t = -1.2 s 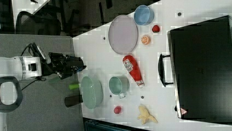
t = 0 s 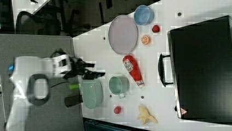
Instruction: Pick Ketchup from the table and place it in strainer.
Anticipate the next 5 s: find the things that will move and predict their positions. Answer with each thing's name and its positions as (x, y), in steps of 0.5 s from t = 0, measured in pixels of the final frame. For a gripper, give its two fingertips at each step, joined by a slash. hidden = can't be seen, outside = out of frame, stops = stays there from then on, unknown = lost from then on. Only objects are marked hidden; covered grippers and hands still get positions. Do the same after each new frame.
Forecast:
red ketchup bottle: (133, 70) (133, 70) (133, 70) (133, 70) (132, 69) (130, 70) (126, 74) (111, 78) (91, 83) (76, 88) (83, 91)
robot gripper: (105, 74)/(95, 65) (115, 71)/(104, 67) (125, 67)/(114, 70) (131, 67)/(120, 71) (134, 69)/(124, 72) (136, 71)/(126, 73) (132, 74)/(122, 77) (116, 79)/(106, 81) (97, 84)/(87, 86) (81, 90)/(72, 91) (84, 92)/(76, 94)

